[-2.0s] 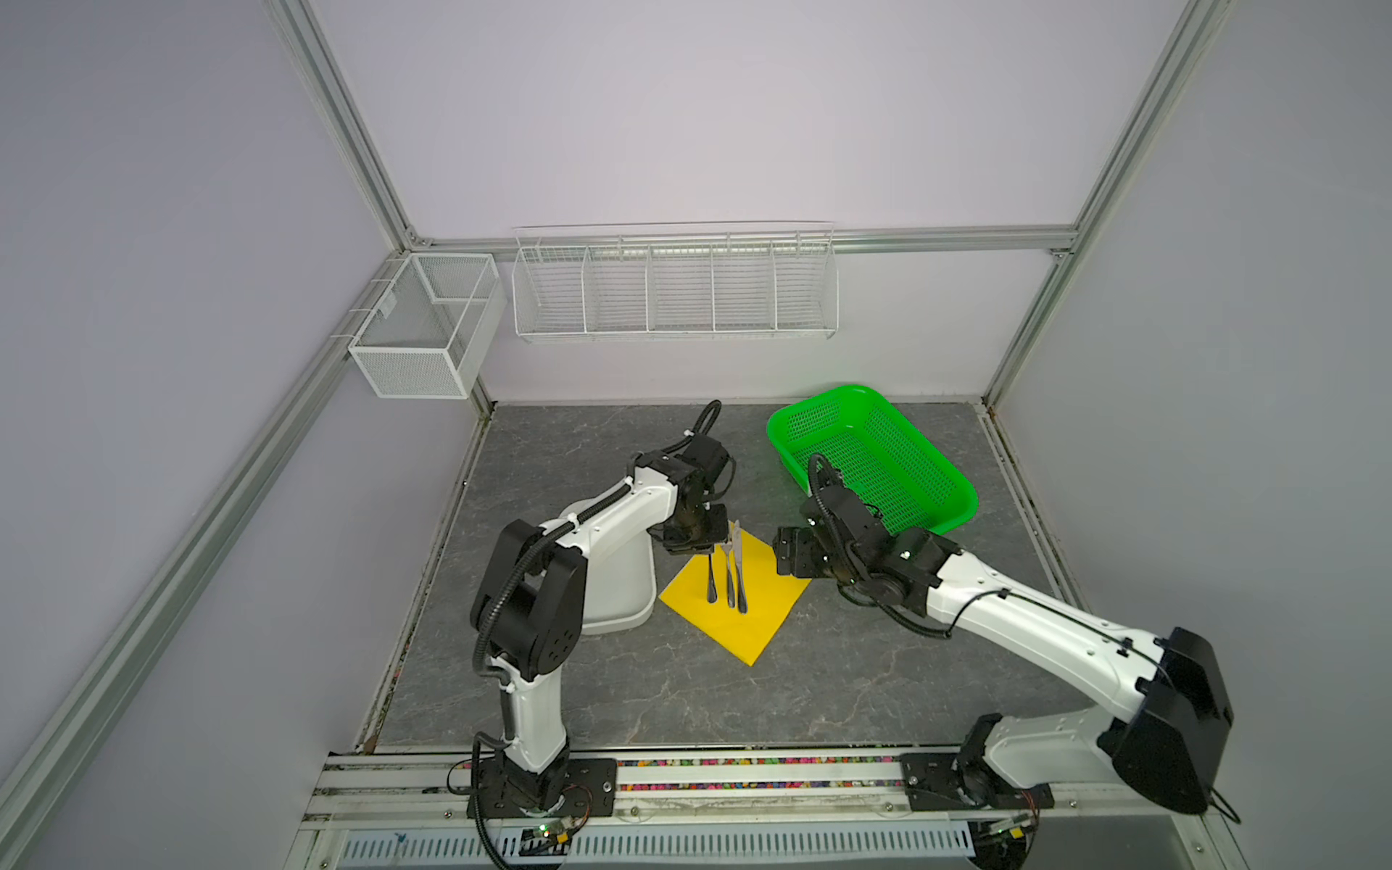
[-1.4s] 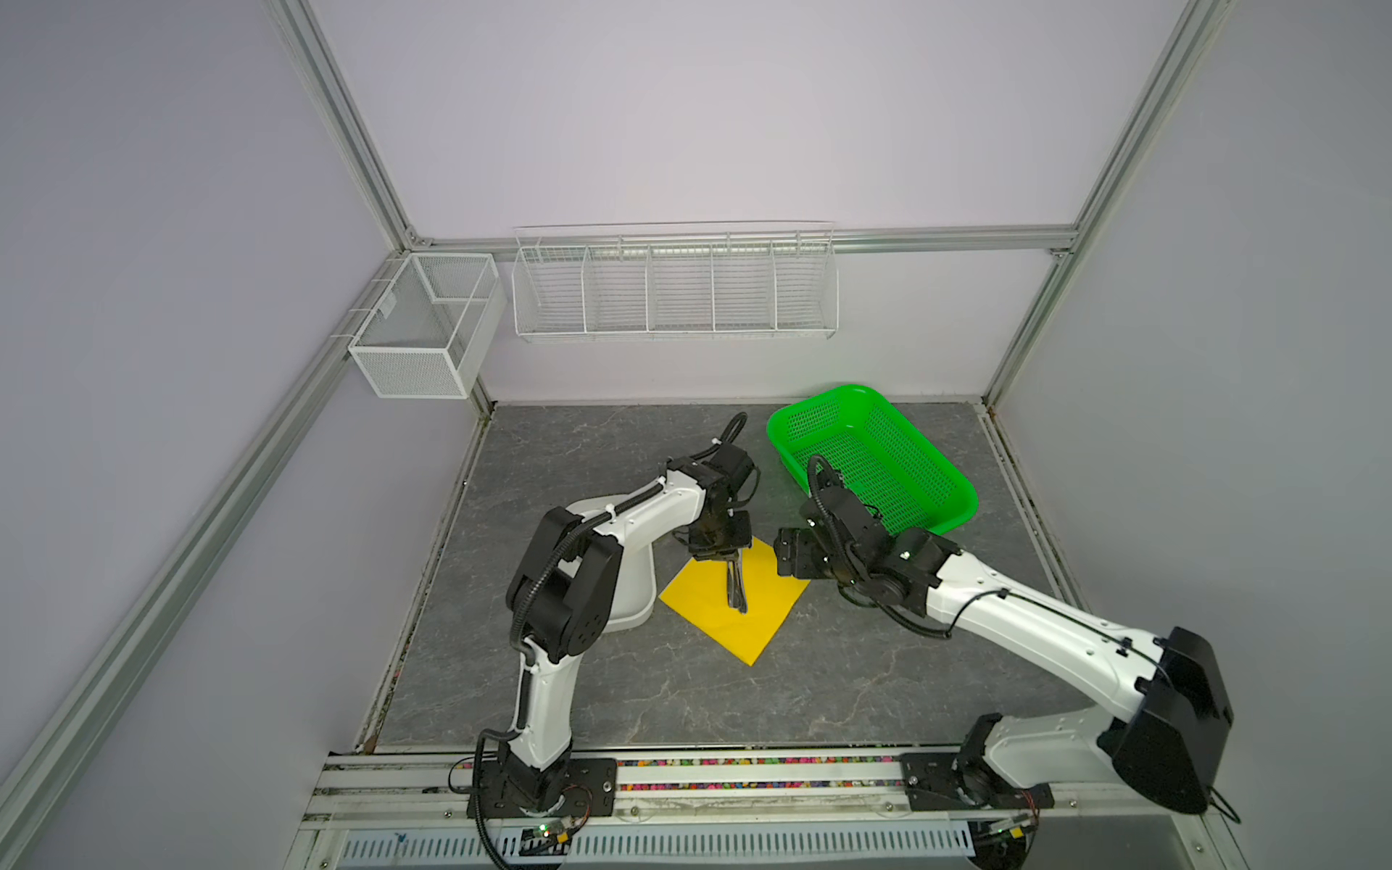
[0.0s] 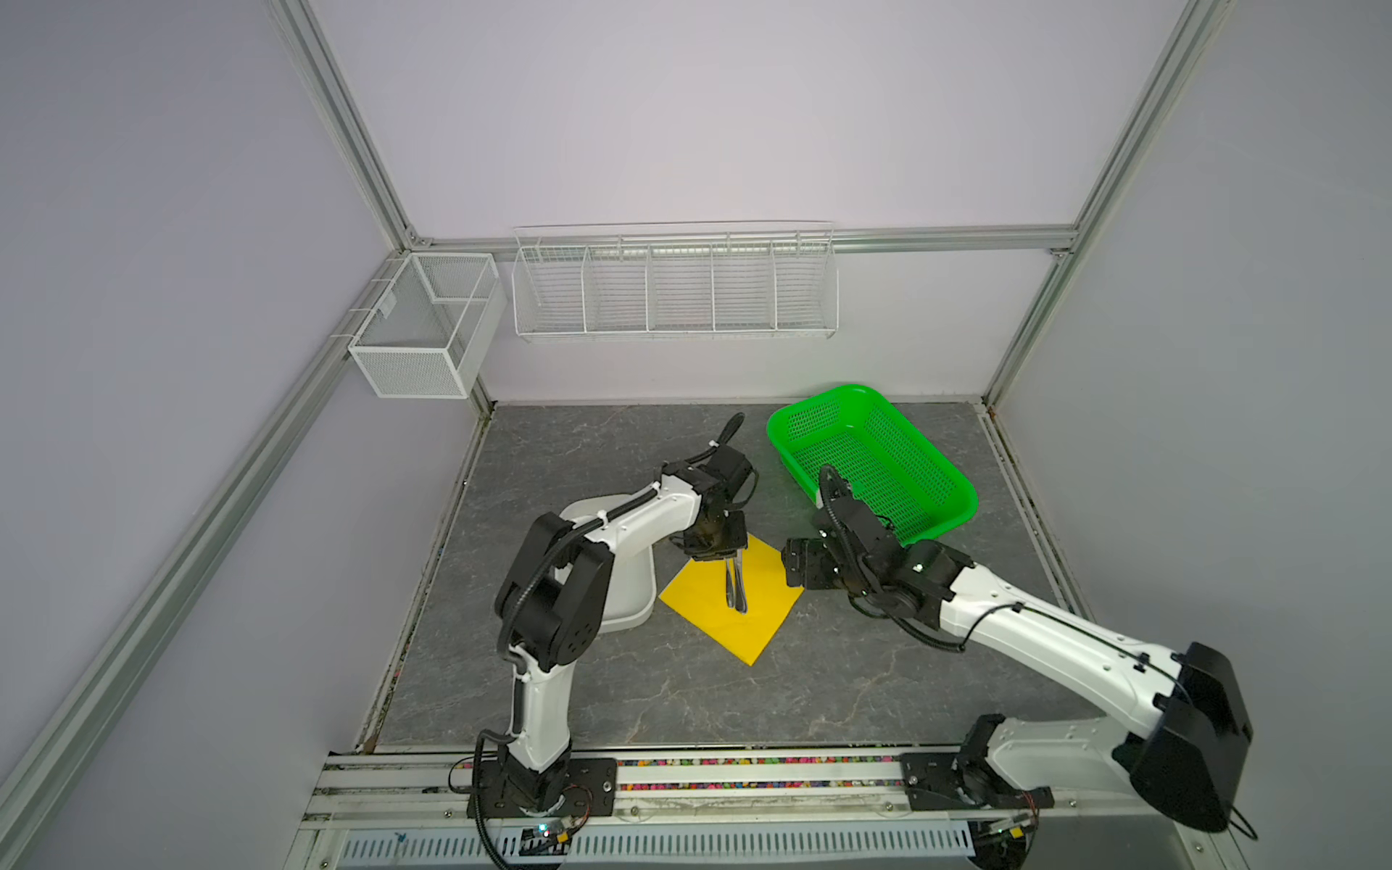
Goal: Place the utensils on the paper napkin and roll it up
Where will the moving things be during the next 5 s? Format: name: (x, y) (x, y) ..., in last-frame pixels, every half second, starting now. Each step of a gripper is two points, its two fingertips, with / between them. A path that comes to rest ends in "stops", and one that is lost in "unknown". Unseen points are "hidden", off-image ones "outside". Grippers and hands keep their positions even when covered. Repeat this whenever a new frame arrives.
left gripper: (722, 557)/(739, 555) (706, 574)/(717, 566) (690, 591)/(697, 578) (681, 605)/(687, 589) (674, 609)/(681, 594) (679, 610)/(686, 593) (694, 613)/(703, 589) (712, 612)/(722, 591) (726, 609)/(733, 592) stops
right gripper: (785, 550)/(787, 585) (764, 600)/(772, 627) (744, 644)/(758, 663) (733, 644)/(748, 661) (720, 631)/(733, 646) (728, 605)/(736, 618) (731, 592)/(739, 605) (740, 593)/(749, 606) (745, 597)/(754, 610) (758, 603)/(765, 616) (758, 602)/(763, 615)

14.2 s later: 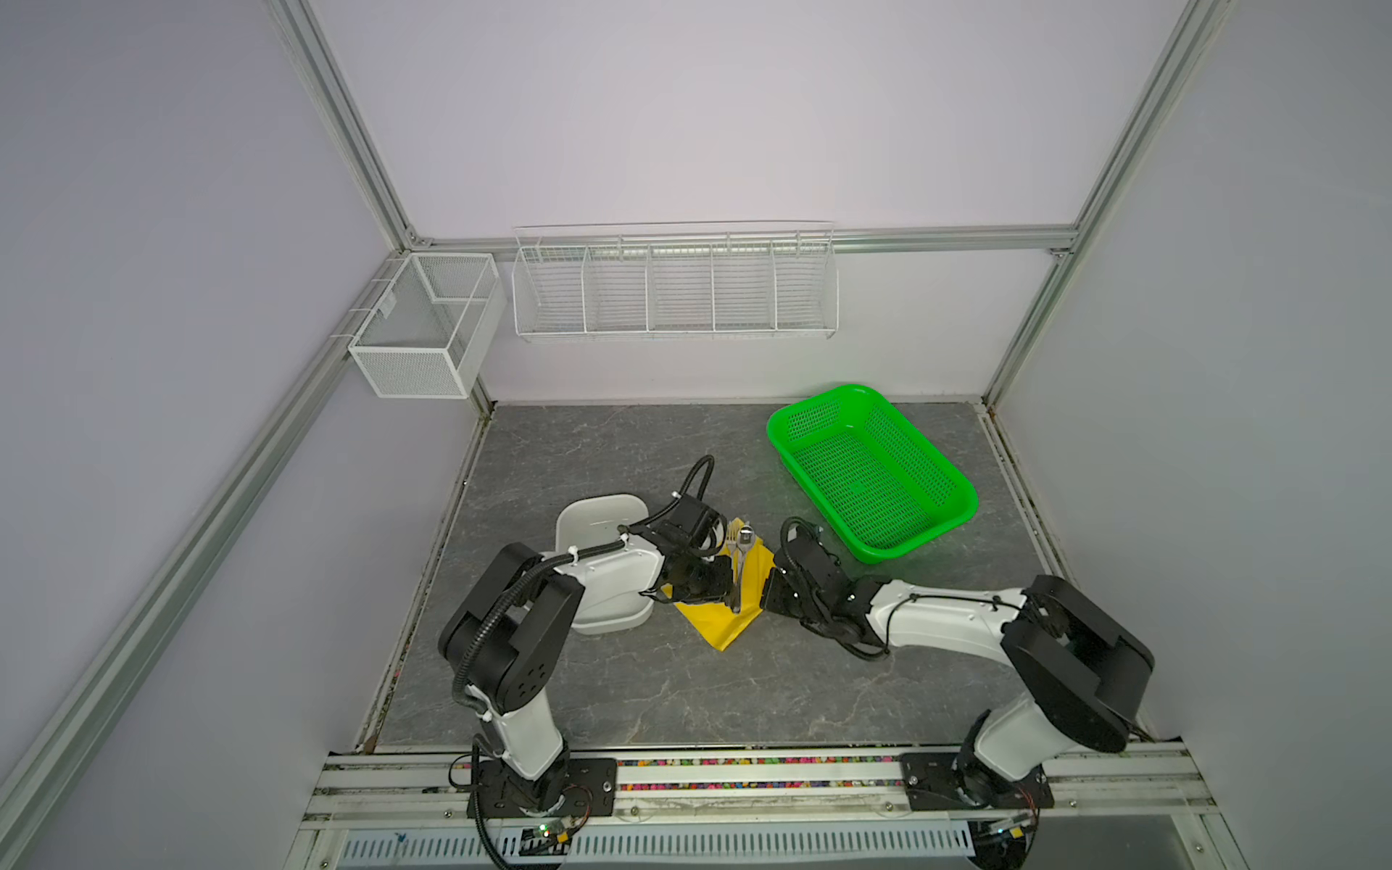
left gripper: (724, 602)/(731, 589) (719, 598)/(726, 585) (717, 595)/(723, 582) (723, 599)/(730, 586) (719, 599)/(726, 586) (693, 593)/(700, 580) (682, 590)/(689, 577) (674, 589)/(680, 576) (669, 588)/(675, 575) (691, 601)/(700, 588) (716, 615)/(726, 604)
right gripper: (761, 592)/(763, 607) (769, 595)/(772, 610) (774, 597)/(780, 612) (774, 594)/(783, 609) (774, 594)/(783, 609) (771, 615)/(785, 633) (732, 656)/(749, 673) (720, 662)/(738, 686) (716, 632)/(730, 658) (727, 613)/(735, 633) (739, 606)/(744, 622)

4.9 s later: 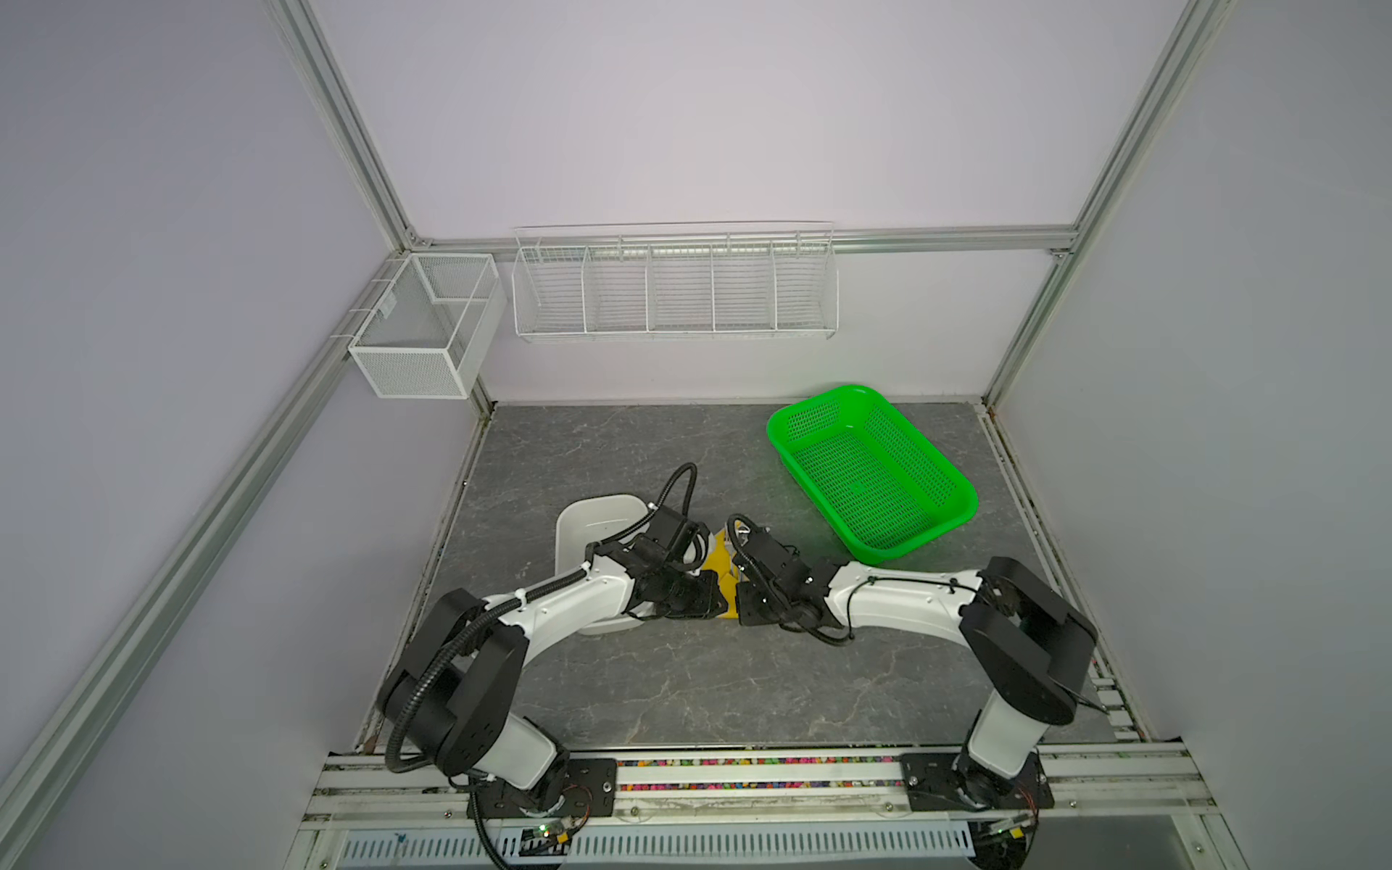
right gripper: (737, 607)/(742, 622) (751, 603)/(757, 619) (764, 599)/(772, 616) (773, 596)/(783, 613) (768, 590)/(779, 608) (764, 584)/(775, 601) (762, 577)/(772, 597) (757, 567)/(768, 587) (760, 580)/(772, 600) (763, 591)/(776, 611) (762, 594)/(776, 613)

